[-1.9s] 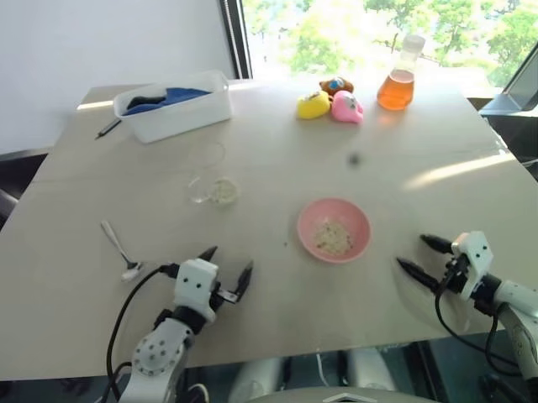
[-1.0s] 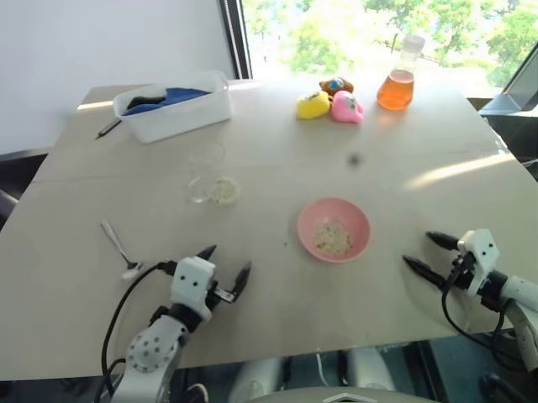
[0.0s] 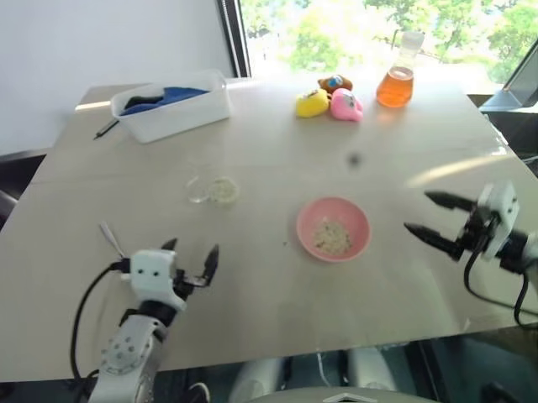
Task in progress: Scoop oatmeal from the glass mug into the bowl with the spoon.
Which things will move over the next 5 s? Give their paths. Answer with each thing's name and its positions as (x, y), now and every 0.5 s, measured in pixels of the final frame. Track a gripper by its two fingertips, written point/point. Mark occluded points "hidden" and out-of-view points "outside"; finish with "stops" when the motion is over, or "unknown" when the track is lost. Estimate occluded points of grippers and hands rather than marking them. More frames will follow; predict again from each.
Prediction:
metal spoon: (122, 252) (122, 252) (122, 252) (122, 252) (119, 250) (122, 248) (142, 248) (230, 250) (272, 248) stops
left gripper: (177, 238)/(218, 244) (118, 230)/(162, 230) (97, 240)/(144, 238) (103, 247)/(149, 243) (107, 250)/(140, 243) (120, 252)/(127, 250) (140, 255)/(147, 255) (227, 254)/(232, 257) (269, 250)/(273, 254) (274, 247)/(278, 252) (272, 246)/(275, 250)
right gripper: (403, 223)/(424, 193) (359, 239)/(364, 190) (346, 240)/(347, 187) (341, 243)/(343, 189) (339, 241)/(342, 189) (337, 236)/(342, 184) (335, 230)/(340, 180) (312, 227)/(323, 190) (281, 223)/(298, 205) (275, 213)/(284, 208) (276, 210)/(282, 208)

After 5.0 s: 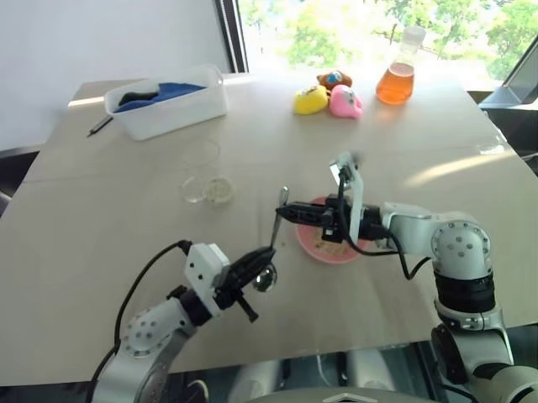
metal spoon: (272, 243) (270, 244) (280, 250) (278, 251) (276, 248) (273, 241) (266, 232) (260, 220) (261, 217) (267, 215) (270, 214)
left gripper: (272, 246)/(275, 250) (269, 248)/(272, 252) (276, 258)/(278, 262) (276, 256)/(279, 260) (274, 253)/(277, 258) (267, 246)/(273, 254) (262, 233)/(269, 243) (256, 218)/(265, 227) (259, 216)/(264, 220) (265, 215)/(269, 218) (268, 214)/(272, 218)
right gripper: (276, 210)/(282, 208) (274, 212)/(280, 210) (272, 199)/(279, 196) (272, 210)/(278, 206) (273, 210)/(279, 207) (276, 202)/(281, 200) (276, 194)/(282, 193) (276, 185)/(281, 184) (277, 183)/(282, 182) (275, 181)/(280, 180) (275, 179)/(281, 178)

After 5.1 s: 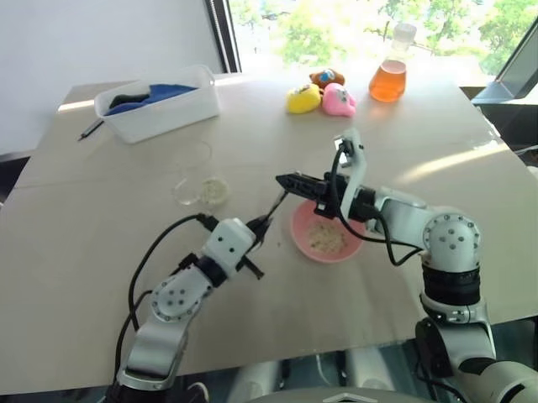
metal spoon: (270, 213) (271, 212) (271, 201) (289, 182) (289, 177) (297, 170) (298, 168) (300, 169) (289, 149) (274, 118) (273, 150)
glass mug: (208, 175) (208, 175) (208, 175) (208, 175) (208, 175) (203, 175) (204, 185) (204, 187) (221, 183) (247, 180) (254, 183)
left gripper: (268, 214)/(272, 217) (269, 212)/(273, 216) (249, 201)/(272, 219) (178, 207)/(212, 217) (165, 201)/(197, 208) (152, 191)/(183, 195) (166, 179)/(176, 181) (169, 177)/(174, 178) (188, 170)/(193, 171) (216, 160)/(221, 163) (227, 162)/(232, 165)
right gripper: (276, 178)/(282, 177) (279, 174)/(285, 173) (283, 160)/(289, 160) (308, 143)/(313, 142) (307, 139)/(313, 138) (317, 129)/(322, 128) (318, 128)/(323, 127) (319, 128)/(324, 127) (311, 103)/(317, 102) (299, 63)/(306, 61) (282, 109)/(288, 106)

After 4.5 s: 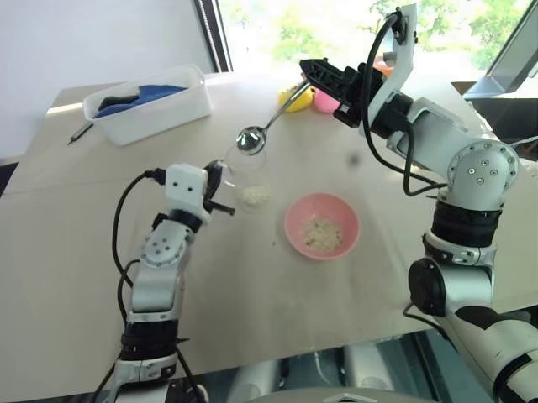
metal spoon: (274, 118) (273, 150) (272, 183) (272, 183) (274, 180) (286, 161) (295, 148) (306, 150) (313, 144) (316, 146) (331, 149)
glass mug: (247, 180) (254, 183) (261, 186) (262, 187) (264, 187) (266, 187) (271, 187) (277, 186) stops
left gripper: (216, 160)/(221, 163) (227, 162)/(232, 165) (238, 163)/(242, 167) (239, 163)/(243, 167) (241, 163)/(245, 167) (246, 162)/(250, 166) (250, 161)/(255, 165) (256, 159)/(260, 163) stops
right gripper: (299, 63)/(306, 61) (282, 109)/(288, 106) (266, 155)/(271, 151) (266, 155)/(271, 151) (268, 150)/(273, 146) (286, 126)/(291, 123) (301, 110)/(307, 107) (327, 104)/(333, 102) (340, 100)/(346, 98) (346, 107)/(352, 105) (367, 108)/(373, 107)

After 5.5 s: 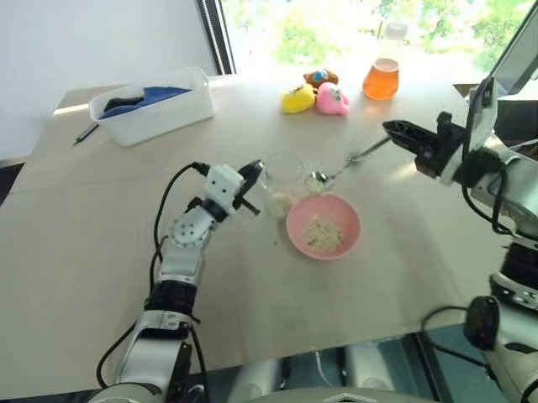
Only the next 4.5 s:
metal spoon: (346, 165) (346, 200) (346, 196) (340, 192) (339, 183) (336, 141) (306, 146) (294, 162) (289, 178) (286, 188)
left gripper: (259, 160)/(263, 165) (260, 160)/(264, 165) (260, 161)/(265, 165) (260, 164)/(264, 168) (260, 164)/(264, 168) (260, 164)/(264, 168) (260, 166)/(264, 170) (255, 169)/(263, 177) (248, 175)/(262, 189) (238, 181)/(257, 199)
right gripper: (382, 124)/(388, 123) (361, 154)/(367, 151) (349, 152)/(355, 147) (341, 148)/(347, 143) (341, 139)/(347, 135) (355, 86)/(360, 83) (321, 92)/(327, 90) (316, 95)/(323, 92) (329, 84)/(338, 81) (345, 100)/(353, 97)

